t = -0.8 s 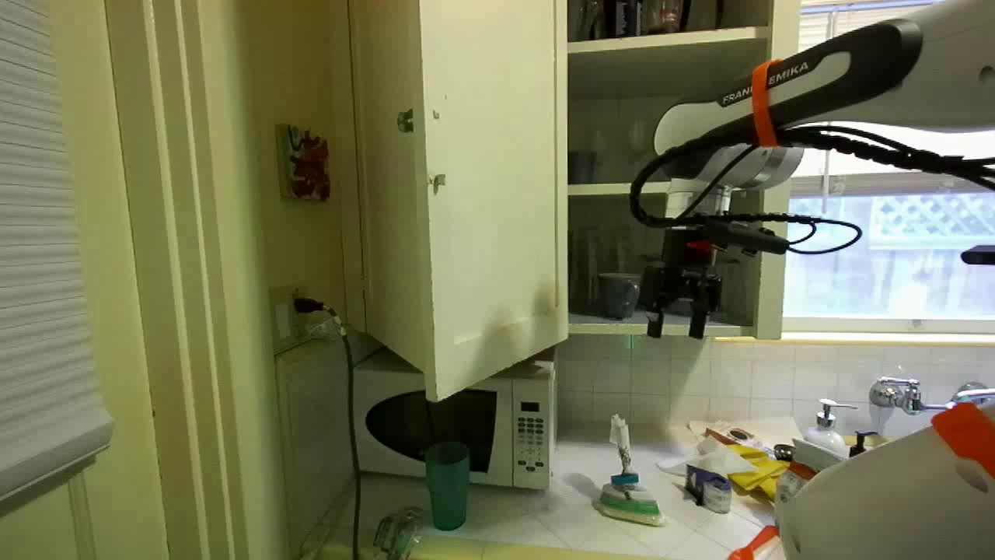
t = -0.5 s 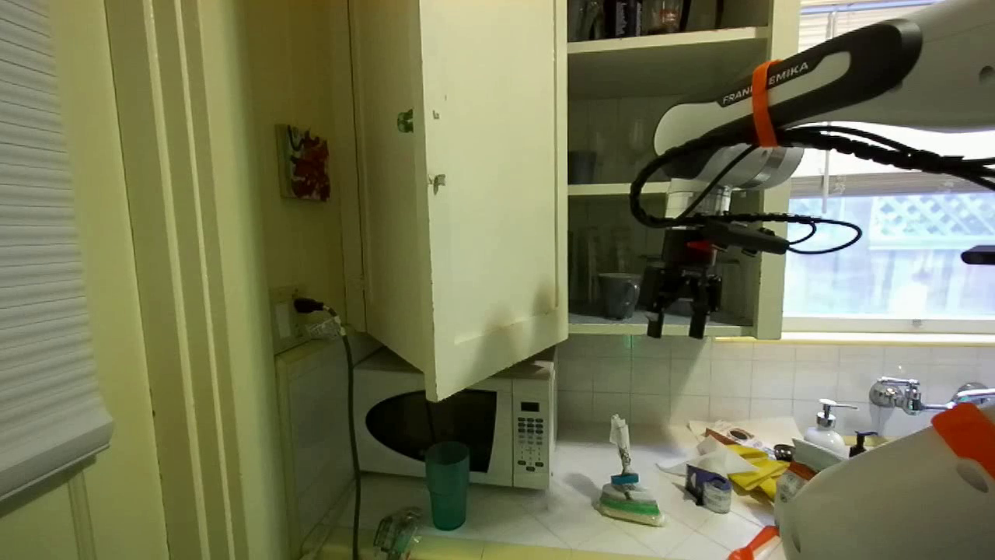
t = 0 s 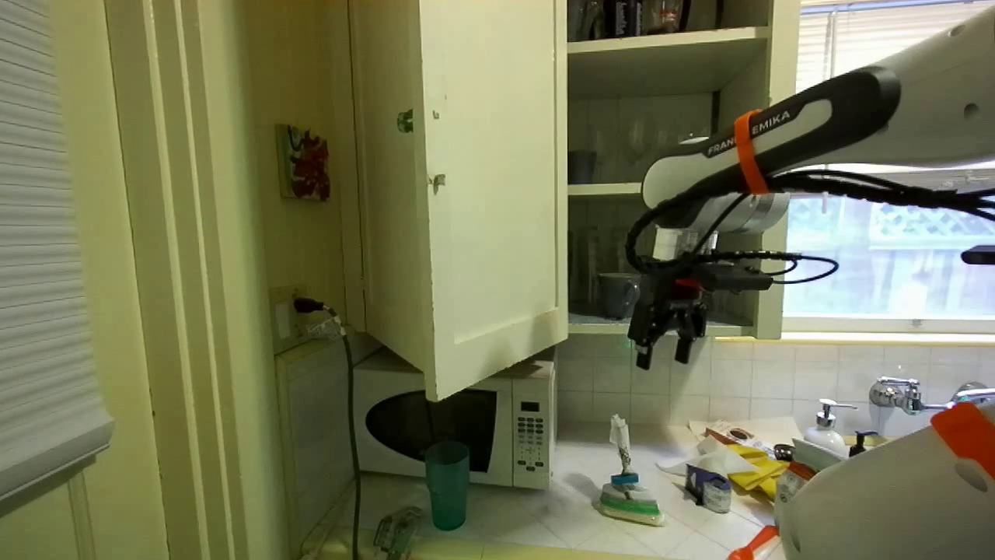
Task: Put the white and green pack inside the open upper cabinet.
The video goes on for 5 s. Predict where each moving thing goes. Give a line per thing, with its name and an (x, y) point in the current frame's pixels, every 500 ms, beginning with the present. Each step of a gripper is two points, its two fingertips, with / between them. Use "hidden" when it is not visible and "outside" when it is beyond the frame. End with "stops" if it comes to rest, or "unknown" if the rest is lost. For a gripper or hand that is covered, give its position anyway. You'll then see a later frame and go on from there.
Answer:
white and green pack with blue clip: (628, 488) (628, 488) (628, 488) (628, 488) (628, 488) (628, 488) (628, 488) (628, 488) (628, 488) (628, 485) (631, 464)
gripper: (682, 362)/(646, 368) (666, 372)/(634, 387) (666, 371)/(633, 386) (675, 384)/(636, 395) (672, 412)/(630, 418) (671, 412)/(629, 418) (652, 432)/(613, 435) (644, 432)/(604, 437) (635, 443)/(615, 446) (627, 443)/(626, 443) (629, 419)/(628, 419)

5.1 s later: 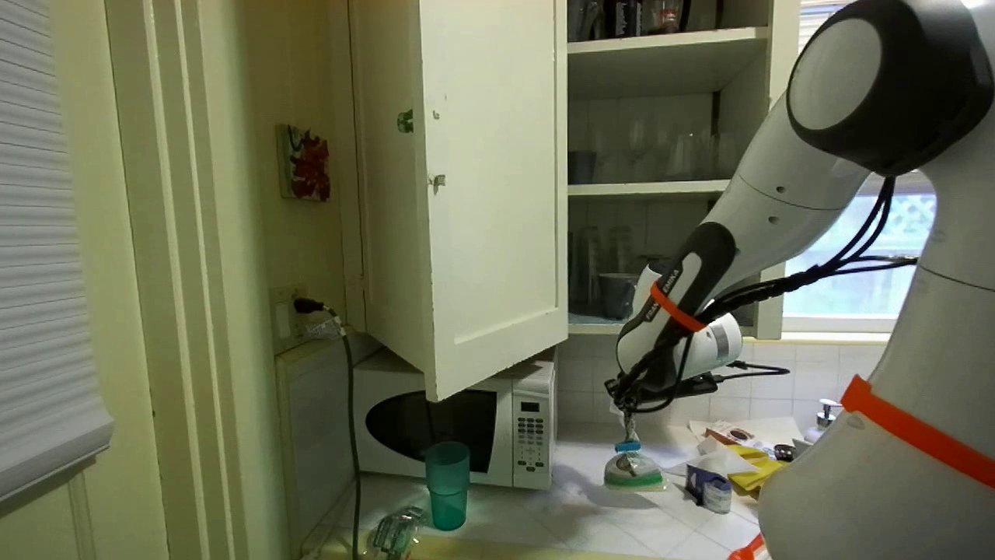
white and green pack with blue clip: (633, 456) (640, 424) (653, 372) (667, 326) (678, 299) stops
gripper: (629, 413)/(628, 413) (637, 379)/(637, 379) (652, 328)/(652, 329) (671, 284)/(670, 284) (687, 246)/(686, 246) (696, 242)/(695, 242) (686, 256)/(685, 256) (690, 247)/(674, 250) (704, 238)/(665, 245) (717, 251)/(675, 258) (733, 266)/(687, 271)

